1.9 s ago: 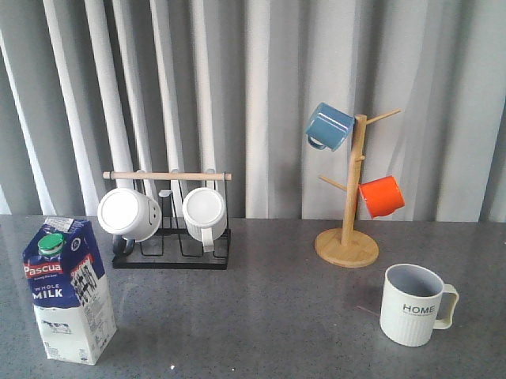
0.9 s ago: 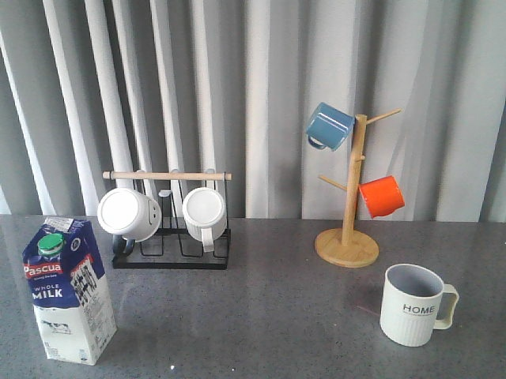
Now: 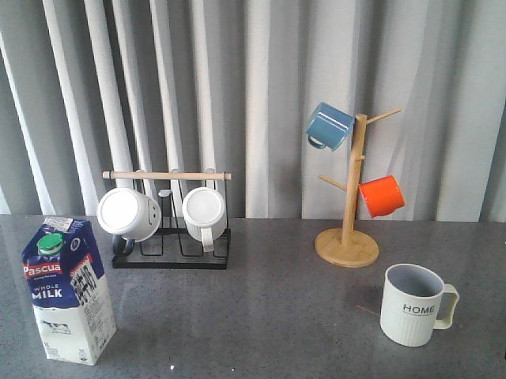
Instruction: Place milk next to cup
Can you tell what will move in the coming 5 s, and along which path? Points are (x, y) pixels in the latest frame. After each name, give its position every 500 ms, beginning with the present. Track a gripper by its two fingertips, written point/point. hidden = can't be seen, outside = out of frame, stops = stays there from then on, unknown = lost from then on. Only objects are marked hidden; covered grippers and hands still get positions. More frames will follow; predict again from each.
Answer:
white HOME mug: (416, 305) (416, 305) (416, 305) (416, 305) (416, 305) (417, 305) (400, 303) (347, 307) (294, 311) (274, 313) (274, 313)
robot's right gripper: outside outside outside (481, 316)/outside (469, 325)/outside (461, 314)/(503, 314) (440, 302)/(442, 302) (330, 291)/(331, 291) (307, 311)/(314, 310) (318, 317)/(340, 313) (449, 254)/(477, 249)

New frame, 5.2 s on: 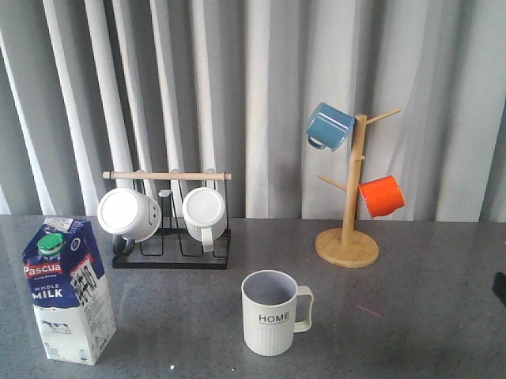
blue and white milk carton: (70, 291) (70, 291) (70, 291) (70, 291) (70, 290) (68, 286) (84, 274) (125, 252) (201, 282) (208, 285) (208, 285)
robot's left gripper: outside outside outside outside/(44, 221) (25, 242)/(80, 240) (56, 255)/(80, 251) (59, 256)/(82, 253) (105, 224)/(131, 221) (192, 253)/(216, 250) (201, 257)/(224, 256) (201, 257)/(224, 256)

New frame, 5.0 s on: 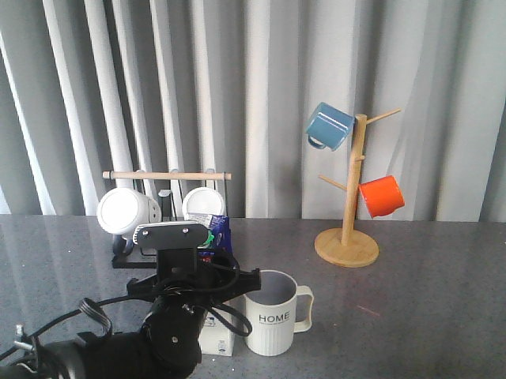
robot's left gripper: (201, 257)/(224, 256) (193, 257)/(238, 257) (188, 195)/(215, 194) (135, 110)/(135, 110) (221, 199)/(221, 199) outside outside outside outside stops

